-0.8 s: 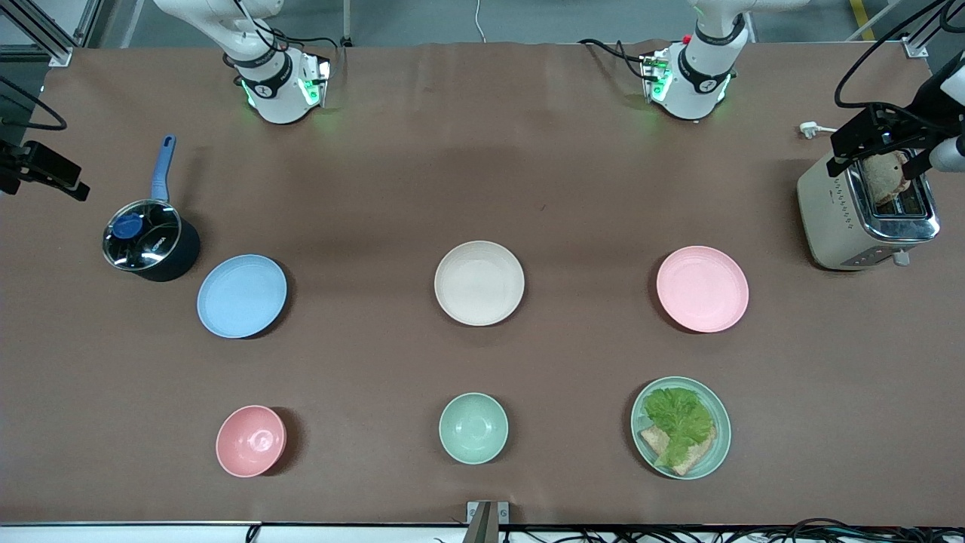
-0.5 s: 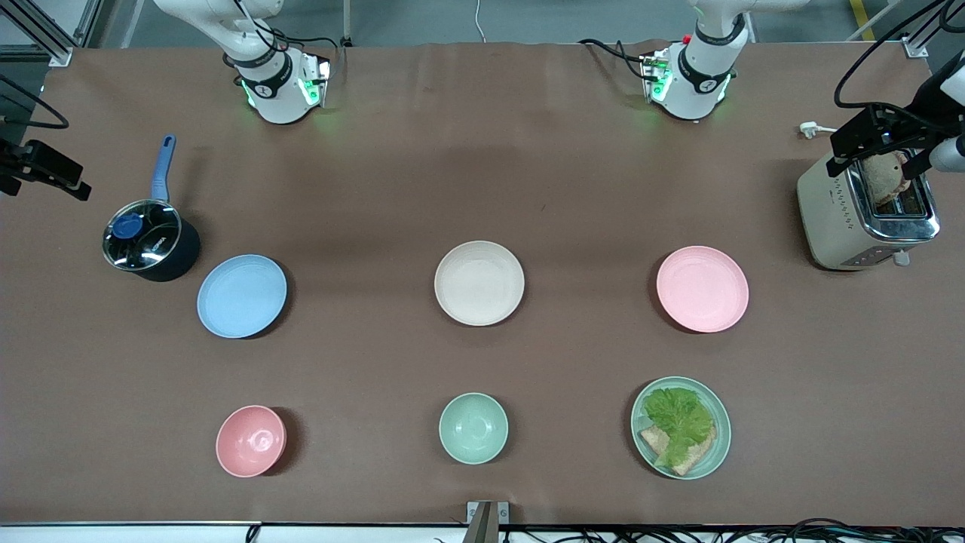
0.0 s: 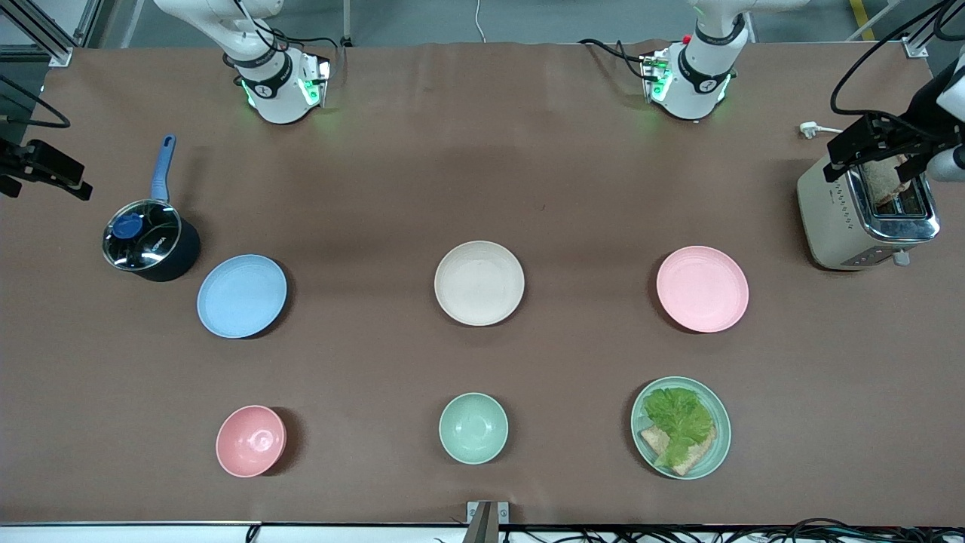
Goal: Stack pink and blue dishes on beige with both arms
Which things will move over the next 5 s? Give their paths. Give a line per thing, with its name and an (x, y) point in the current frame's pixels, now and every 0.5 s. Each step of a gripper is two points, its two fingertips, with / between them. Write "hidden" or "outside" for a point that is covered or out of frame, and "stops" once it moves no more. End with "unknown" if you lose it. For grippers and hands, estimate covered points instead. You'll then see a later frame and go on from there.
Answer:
pink plate: (703, 288) (703, 288) (703, 288) (703, 288) (702, 290) (683, 288) (600, 272) (517, 256) (500, 264) (488, 273) (480, 281)
blue plate: (241, 296) (241, 296) (241, 296) (241, 296) (241, 296) (238, 295) (223, 290) (208, 285) (265, 284) (328, 282) (385, 279)
robot's left gripper: (829, 177)/(896, 177) (782, 250)/(838, 250) (745, 306)/(790, 307) (733, 315)/(772, 315) (732, 299)/(749, 299) (744, 289)/(747, 289) (683, 286)/(686, 286) (562, 259)/(564, 259) (527, 264)/(529, 265) (511, 275)/(525, 275) (530, 292)/(573, 290)
robot's right gripper: (22, 192)/(86, 194) (60, 219)/(117, 222) (120, 268)/(162, 267) (170, 295)/(204, 291) (195, 297)/(219, 293) (207, 294)/(220, 292) (208, 294)/(210, 293) (166, 284)/(168, 284) (196, 278)/(198, 278) (270, 270)/(272, 271) (356, 267)/(358, 267)

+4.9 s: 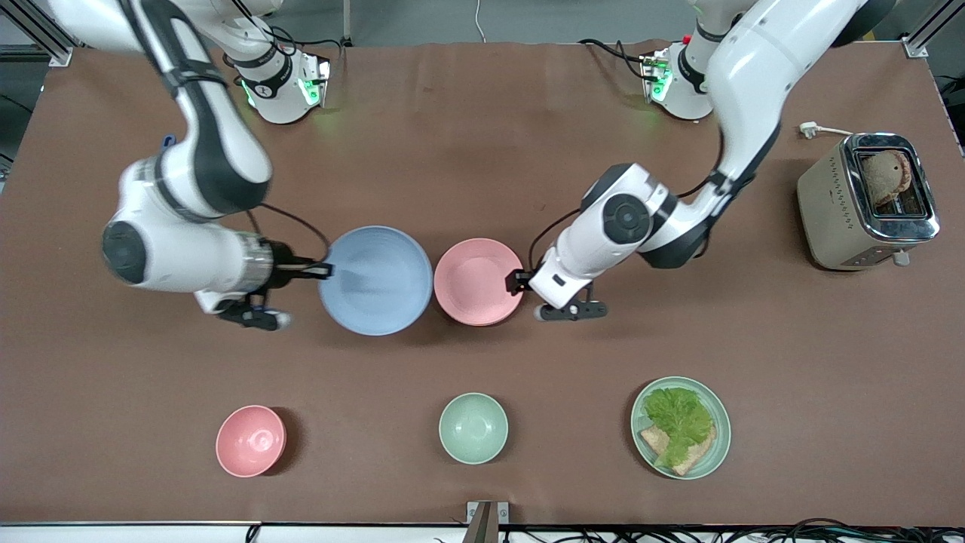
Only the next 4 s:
blue plate: (375, 281) (416, 276) (456, 271) (484, 269) stops
robot's left gripper: (515, 291)/(550, 290) (646, 294)/(696, 282) (775, 255)/(834, 248) (850, 174)/(916, 170) (865, 179)/(931, 175) (862, 180)/(927, 176) (853, 181)/(918, 178) (844, 181)/(910, 179) (838, 181)/(905, 181)
robot's right gripper: (332, 268)/(334, 269) (420, 253)/(422, 253) (441, 255)/(444, 255) (442, 257)/(447, 258) (417, 263)/(446, 264) (258, 247)/(306, 254) (68, 216)/(127, 222) (32, 190)/(96, 196) (33, 193)/(96, 201)

